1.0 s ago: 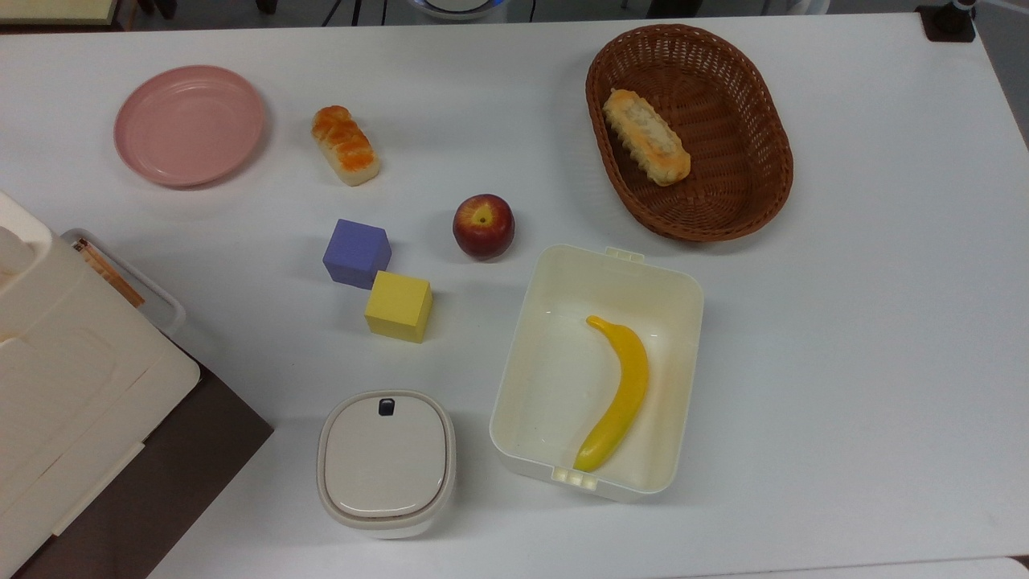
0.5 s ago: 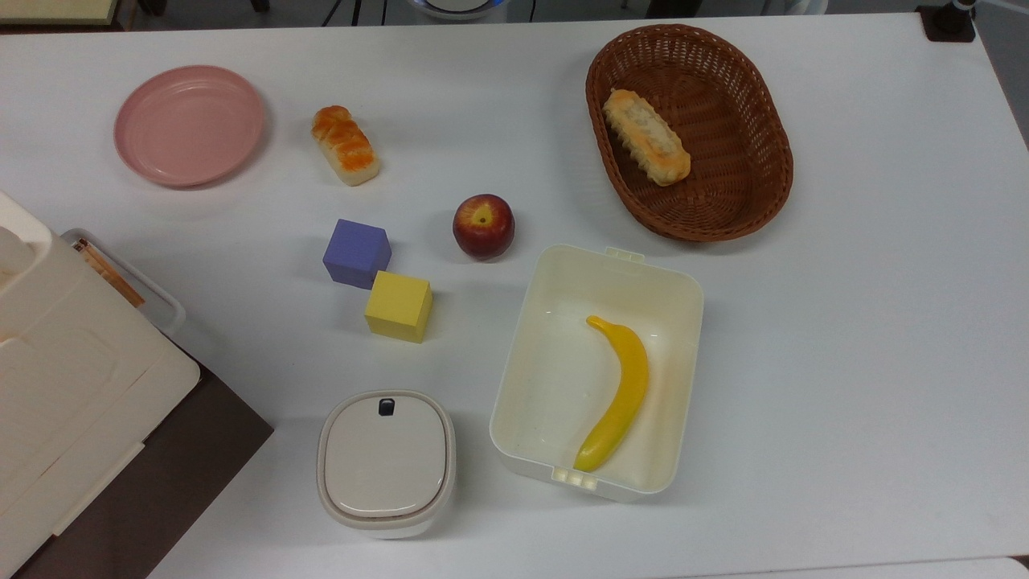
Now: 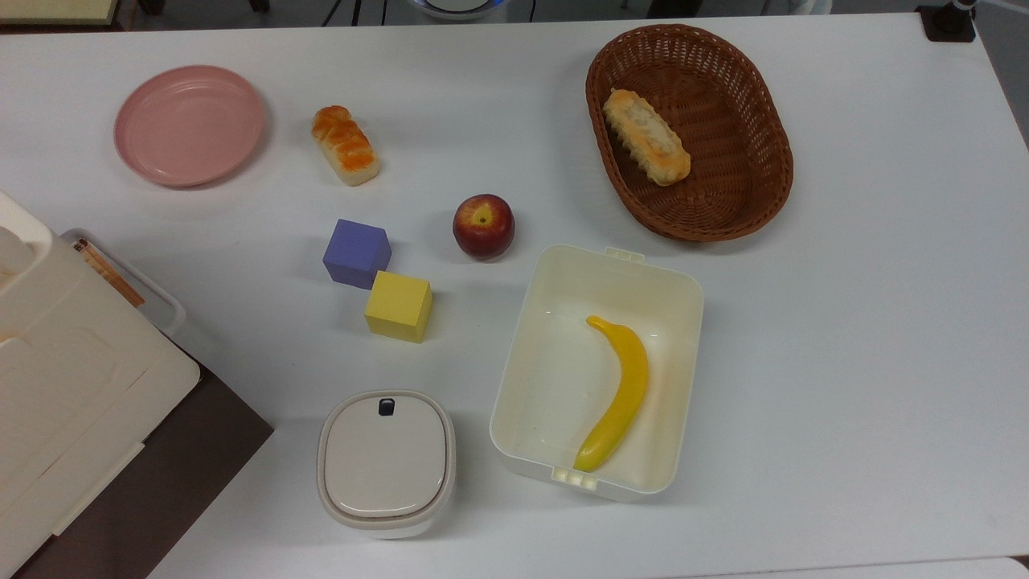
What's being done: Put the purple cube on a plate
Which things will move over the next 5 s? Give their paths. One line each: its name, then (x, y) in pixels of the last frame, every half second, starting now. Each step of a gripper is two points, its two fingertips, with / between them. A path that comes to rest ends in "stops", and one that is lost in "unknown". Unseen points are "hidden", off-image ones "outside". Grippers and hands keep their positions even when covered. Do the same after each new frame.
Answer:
purple cube: (357, 254) (357, 254) (357, 254) (357, 254) (357, 254) (357, 254) (357, 254) (357, 254) (357, 255) (348, 256) (313, 220)
robot gripper: outside outside outside outside (234, 101)/(331, 100) (294, 187)/(382, 203) (325, 230)/(407, 244) (319, 246)/(399, 261) (323, 249)/(389, 261) (318, 248)/(376, 259) (283, 208)/(339, 219)

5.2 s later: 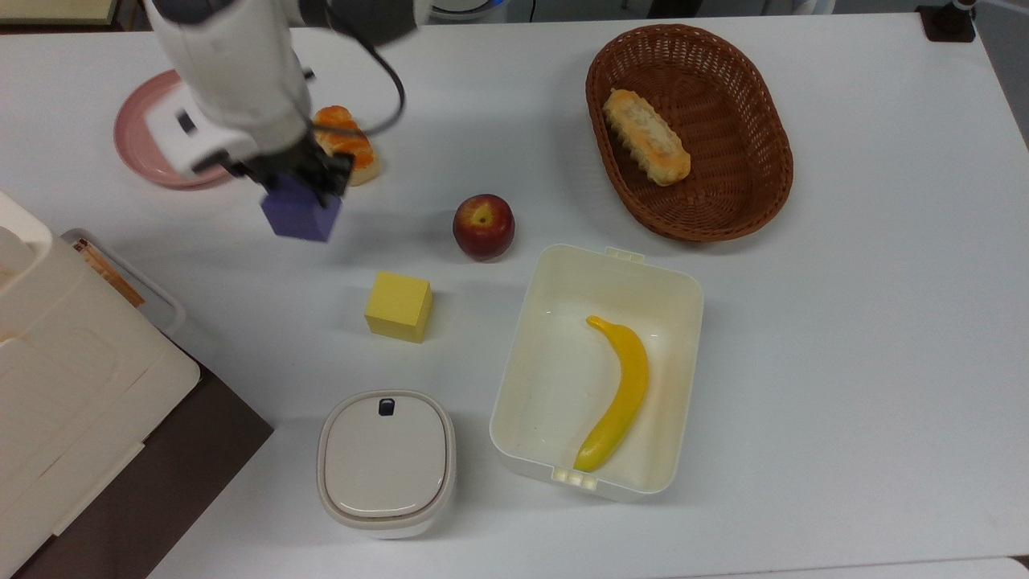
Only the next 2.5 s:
purple cube: (301, 206) (232, 144) (195, 94) (189, 108) (196, 139) (196, 140)
robot gripper: (270, 193)/(326, 204) (198, 127)/(257, 139) (160, 82)/(216, 91) (149, 94)/(208, 102) (131, 109)/(210, 112) (124, 88)/(215, 88)

